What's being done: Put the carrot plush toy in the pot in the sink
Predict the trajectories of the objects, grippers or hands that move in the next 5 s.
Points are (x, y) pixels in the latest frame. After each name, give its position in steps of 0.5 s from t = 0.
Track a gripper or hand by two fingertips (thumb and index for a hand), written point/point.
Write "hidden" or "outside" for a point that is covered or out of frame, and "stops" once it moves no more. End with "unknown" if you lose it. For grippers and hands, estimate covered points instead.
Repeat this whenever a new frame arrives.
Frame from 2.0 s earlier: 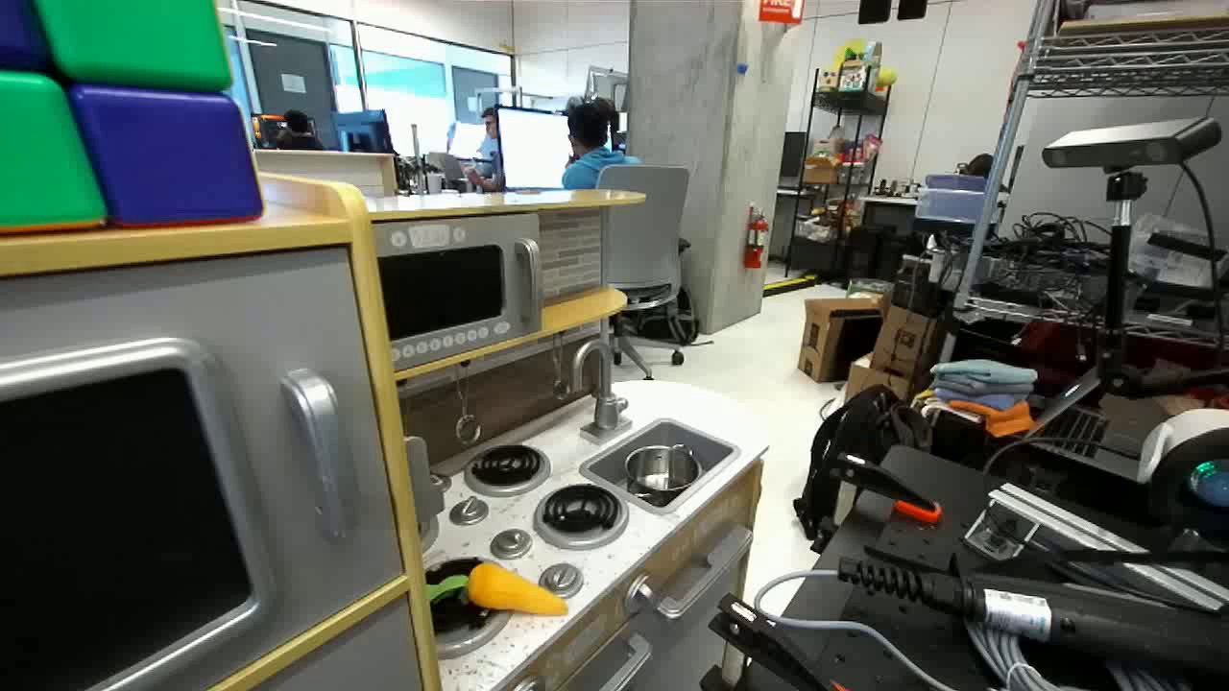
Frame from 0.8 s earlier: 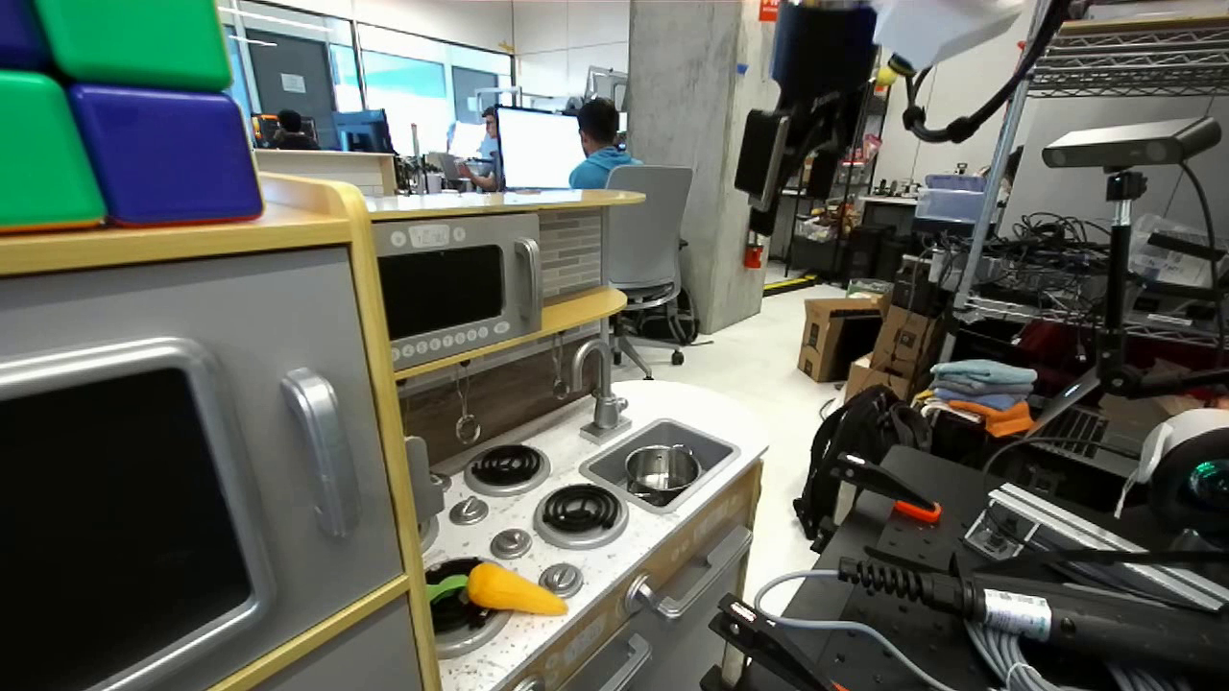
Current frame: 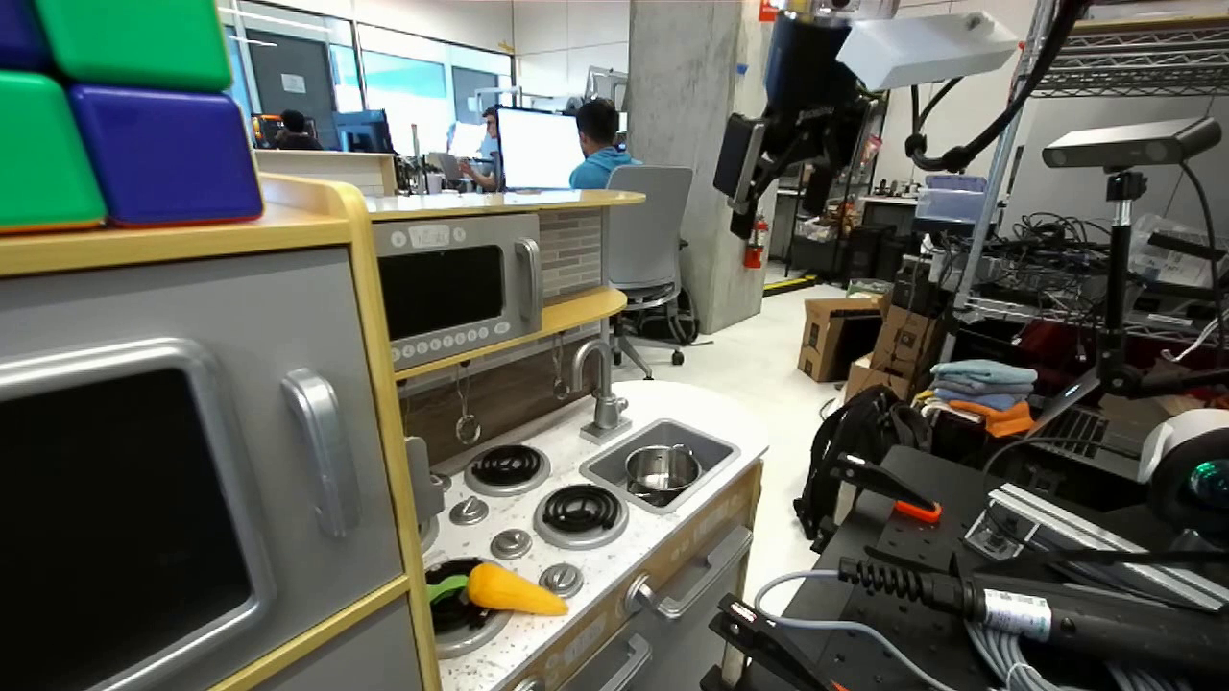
operator's hand: outside (1209, 307)/(1192, 327) (1204, 274)/(1181, 303) (1193, 280)/(1166, 304) (1182, 286)/(1151, 305) (1167, 309)/(1132, 326) (1143, 368)/(1105, 388) (1121, 404)/(1082, 427) (1111, 418)/(1070, 447) (1103, 439)/(1064, 466) (1120, 404)/(1082, 428)
gripper: (809, 211)/(743, 233) (771, 261)/(688, 259) (753, 290)/(674, 294) (694, 291)/(633, 294) (604, 368)/(539, 367) (608, 384)/(547, 390) (617, 427)/(572, 466) (547, 425)/(512, 481) (520, 501)/(485, 566) (514, 535)/(480, 603) (504, 568)/(476, 629)

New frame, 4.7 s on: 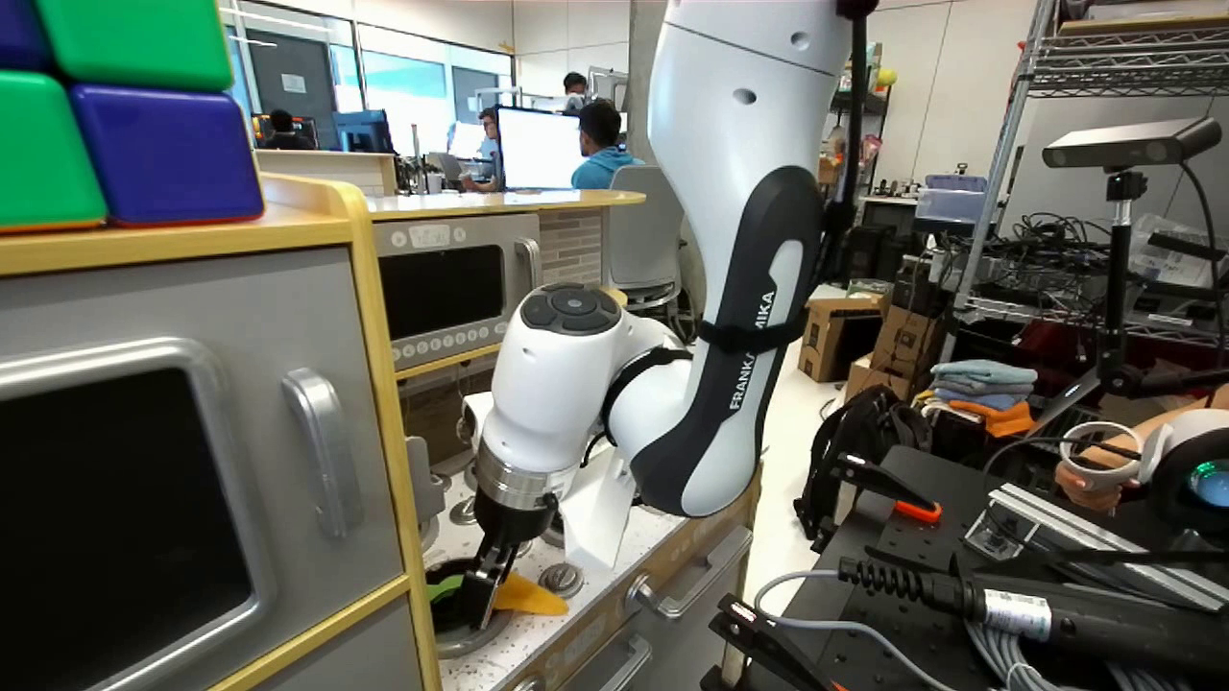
orange carrot plush toy: (501, 589) (501, 576) (501, 562) (572, 364) (675, 388) (752, 402) hidden hidden hidden hidden hidden
operator's hand: (1100, 447)/(1062, 472) (1130, 383)/(1093, 406) (1160, 319)/(1123, 340) (1151, 311)/(1122, 338) (1115, 348)/(1089, 363) (1074, 353)/(1055, 374) (1070, 332)/(1045, 345) (1088, 325)/(1063, 344) (1044, 342)/(1018, 356) (1036, 346)/(1010, 356) (1106, 274)/(1078, 293)
gripper: (509, 544)/(476, 613) (502, 580)/(480, 628) (500, 545)/(494, 555) (565, 348)/(561, 353) (676, 379)/(670, 384) (753, 408)/(747, 411) (748, 404)/(741, 405) (748, 403)/(739, 405) (727, 397)/(717, 397) (684, 409)/(678, 407) (697, 409)/(664, 402)

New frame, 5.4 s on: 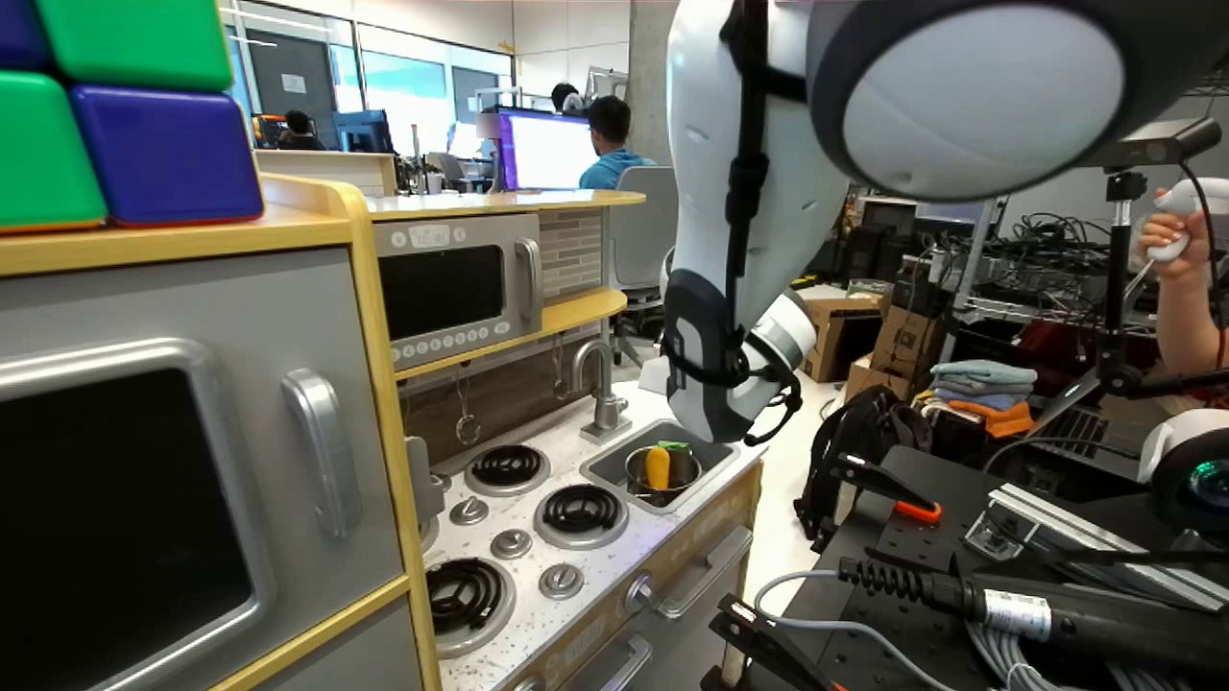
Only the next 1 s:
operator's hand: (1175, 203)/(1145, 230) (1207, 183)/(1177, 206) (1223, 163)/(1202, 184)
gripper: (728, 376)/(677, 363) (765, 334)/(712, 320) (774, 305)/(719, 290)

